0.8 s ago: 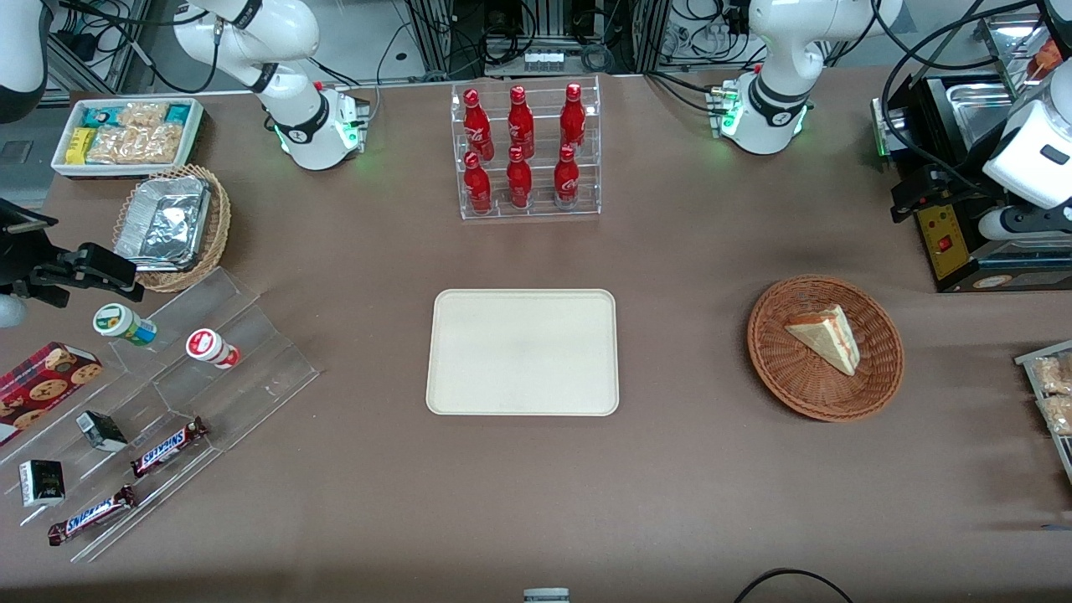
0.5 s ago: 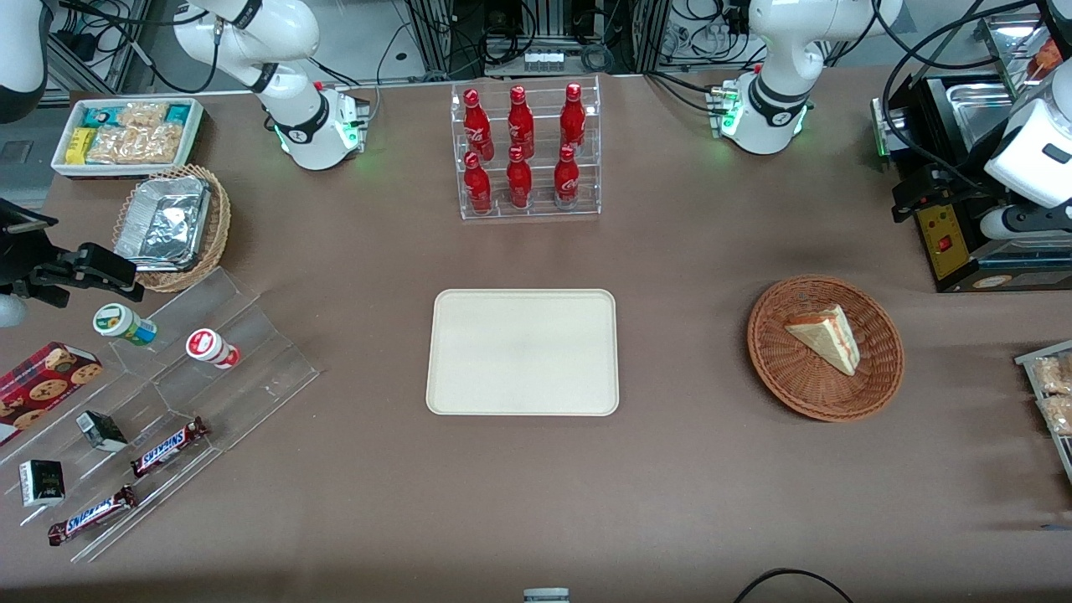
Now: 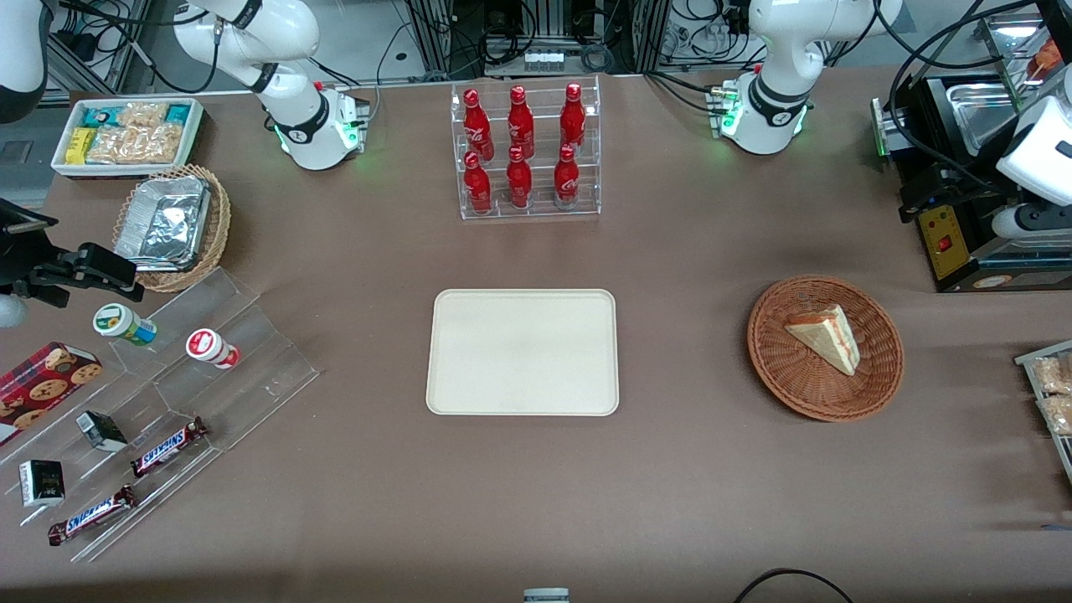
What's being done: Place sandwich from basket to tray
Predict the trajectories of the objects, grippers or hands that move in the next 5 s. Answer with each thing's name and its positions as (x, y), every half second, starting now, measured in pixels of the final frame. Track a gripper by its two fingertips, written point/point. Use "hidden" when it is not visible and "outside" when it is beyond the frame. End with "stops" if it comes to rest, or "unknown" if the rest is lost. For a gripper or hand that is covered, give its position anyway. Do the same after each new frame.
triangular sandwich: (827, 337) (827, 337) (827, 337) (827, 337) (827, 337) (827, 337) (827, 337) (813, 338) (789, 341) (761, 344) (660, 361)
gripper: (907, 216)/(976, 210) (960, 245)/(1021, 229) (932, 304)/(975, 272) (883, 332)/(911, 294) (860, 346)/(879, 306) (838, 348)/(857, 311) (828, 351)/(848, 314) (818, 339)/(831, 318) (828, 327)/(840, 313) (756, 340)/(773, 330) (656, 351)/(676, 346)

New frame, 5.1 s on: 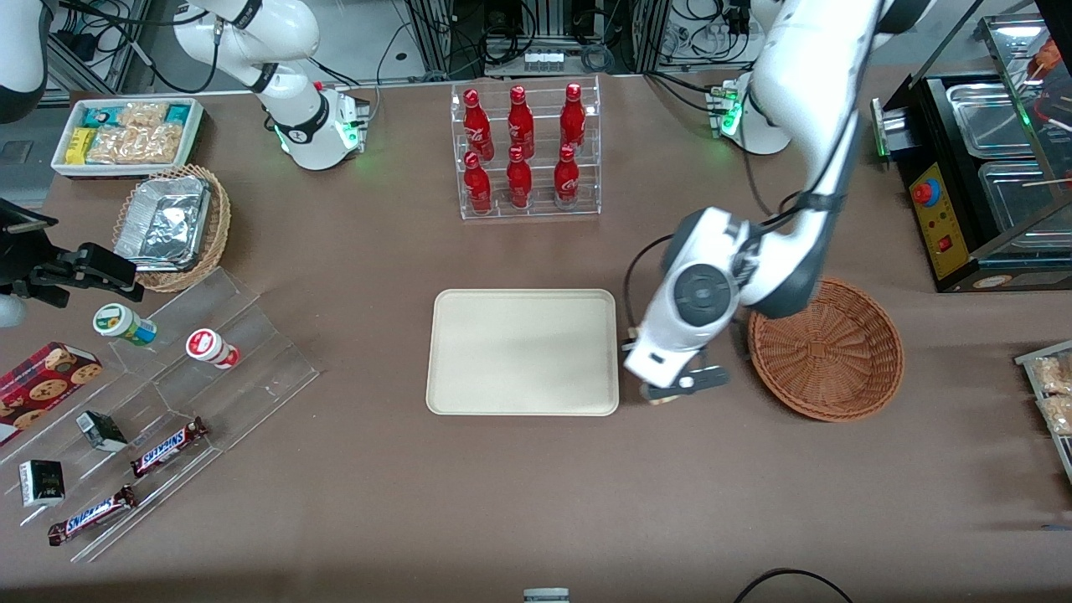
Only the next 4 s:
triangular sandwich: (647, 363) (592, 367) (583, 365) (576, 364) stops
gripper: (645, 354)/(665, 349) (584, 350)/(604, 350) (569, 353)/(590, 354) (566, 353)/(592, 353) (569, 352)/(617, 348) (713, 350)/(767, 332) (839, 288)/(897, 271) (865, 231)/(932, 223) (863, 233)/(930, 227)

